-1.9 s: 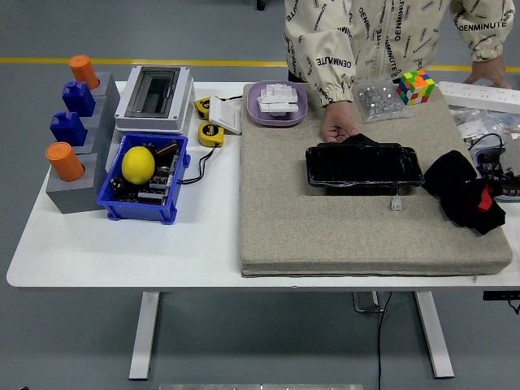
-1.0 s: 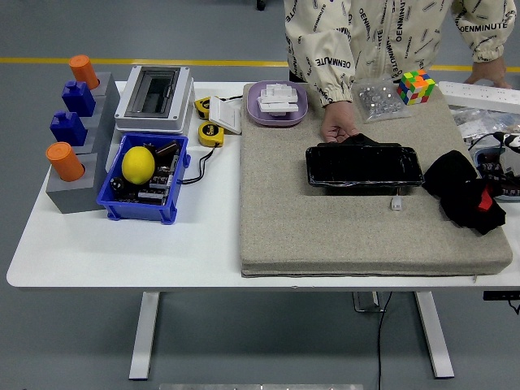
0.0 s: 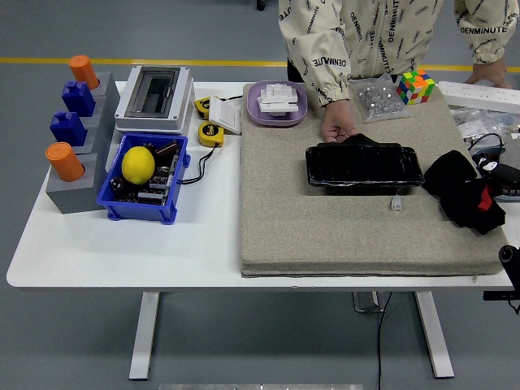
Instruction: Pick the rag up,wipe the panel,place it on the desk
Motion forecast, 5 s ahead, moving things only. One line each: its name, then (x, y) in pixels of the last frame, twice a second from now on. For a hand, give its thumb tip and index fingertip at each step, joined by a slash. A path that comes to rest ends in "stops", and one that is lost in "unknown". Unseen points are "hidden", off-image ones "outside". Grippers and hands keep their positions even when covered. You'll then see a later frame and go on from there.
black rag with red tag: (464, 193) (464, 193) (464, 193) (464, 193) (464, 193) (464, 193) (463, 193) (460, 192) (460, 193) (465, 192) (472, 180)
five-fingered robot hand: (476, 157)/(512, 129) (460, 177)/(499, 149) (450, 187)/(487, 161) (445, 188)/(478, 163) (438, 188)/(472, 165) (435, 188)/(470, 165) (431, 188)/(467, 167) (424, 188)/(463, 169) (432, 191)/(464, 171) (445, 190)/(472, 170) (455, 178)/(480, 157)

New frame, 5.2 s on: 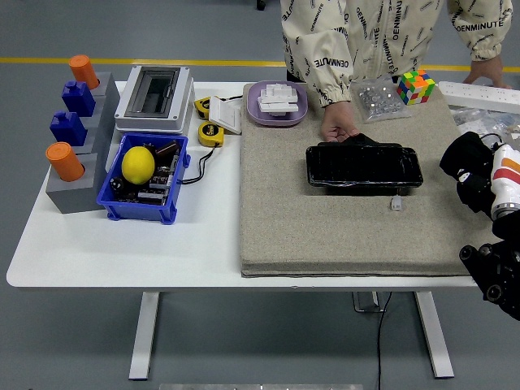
black rag with red tag: (474, 173) (450, 161) (421, 157) (391, 159) (352, 161) (321, 167) (316, 168) (332, 163) (361, 161) (403, 158) (438, 160)
five-fingered robot hand: (458, 172)/(483, 149) (434, 159)/(457, 138) (405, 156)/(428, 136) (376, 158)/(397, 136) (339, 162)/(354, 136) (307, 175)/(314, 145) (303, 175)/(310, 144) (318, 168)/(326, 137) (349, 164)/(360, 134) (391, 160)/(405, 132) (425, 163)/(441, 135)

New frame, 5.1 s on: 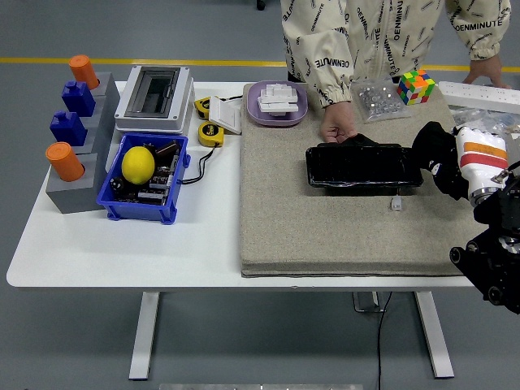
black rag with red tag: (445, 161) (422, 158) (388, 158) (347, 160) (329, 165) (322, 169) (336, 165) (372, 161) (427, 159) (448, 161) (435, 162)
five-fingered robot hand: (432, 163)/(448, 136) (408, 160)/(424, 133) (375, 161)/(391, 133) (334, 163)/(348, 134) (316, 171)/(327, 140) (308, 175)/(316, 144) (322, 169)/(334, 140) (358, 162)/(374, 135) (413, 158)/(431, 132) (434, 160)/(454, 134) (421, 162)/(440, 135)

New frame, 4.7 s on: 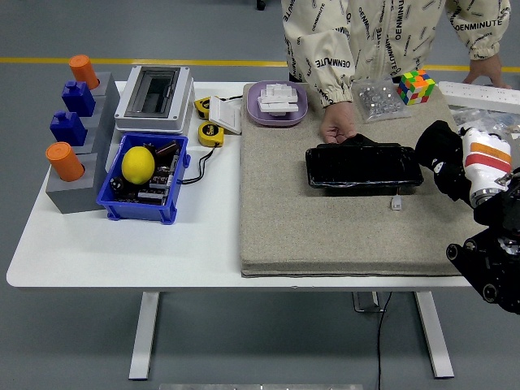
black rag with red tag: (448, 163) (426, 161) (398, 162) (355, 171) (326, 182) (324, 183) (360, 173) (394, 158) (410, 155) (410, 165) (421, 174)
five-fingered robot hand: (435, 162)/(454, 136) (412, 162)/(430, 135) (384, 163)/(402, 136) (340, 176)/(353, 145) (313, 188)/(322, 155) (311, 188)/(320, 155) (348, 174)/(361, 144) (382, 157)/(400, 129) (399, 154)/(419, 127) (398, 164)/(418, 137) (408, 172)/(428, 146)

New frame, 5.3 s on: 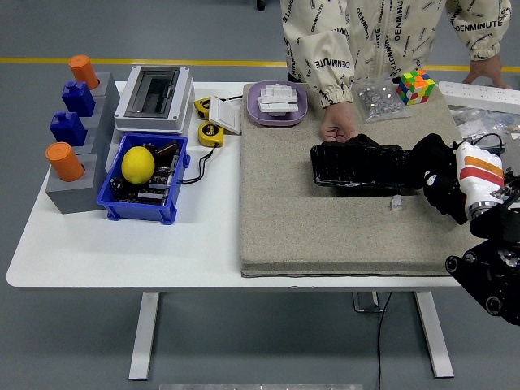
black rag with red tag: (440, 177) (452, 177) (461, 178) (470, 183) (468, 188) (463, 192) stops
five-fingered robot hand: (427, 174)/(448, 149) (438, 174)/(459, 149) (448, 175)/(470, 149) (457, 179)/(479, 154) (442, 183)/(467, 153) (426, 185)/(453, 151) (435, 173)/(463, 140) (472, 116)/(504, 90) outside outside outside
human hand on the right: (464, 83)/(507, 90) (464, 83)/(507, 90) (464, 83)/(507, 90) (464, 83)/(507, 90) (464, 83)/(507, 90) (464, 83)/(507, 90) (464, 83)/(504, 90) (475, 81)/(507, 88) (455, 115)/(485, 134) (435, 154)/(458, 178) (440, 159)/(456, 180)

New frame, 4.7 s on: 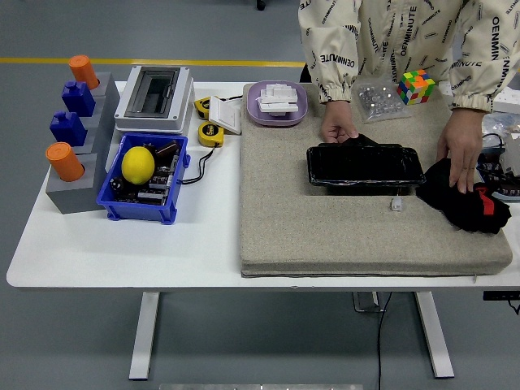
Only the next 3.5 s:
human hand on the right: (440, 162)/(452, 185) (440, 158)/(459, 177) (473, 93)/(502, 112) (489, 64)/(513, 76) (497, 73)/(518, 82) (477, 77)/(513, 88) (472, 81)/(510, 90) (471, 84)/(508, 90)

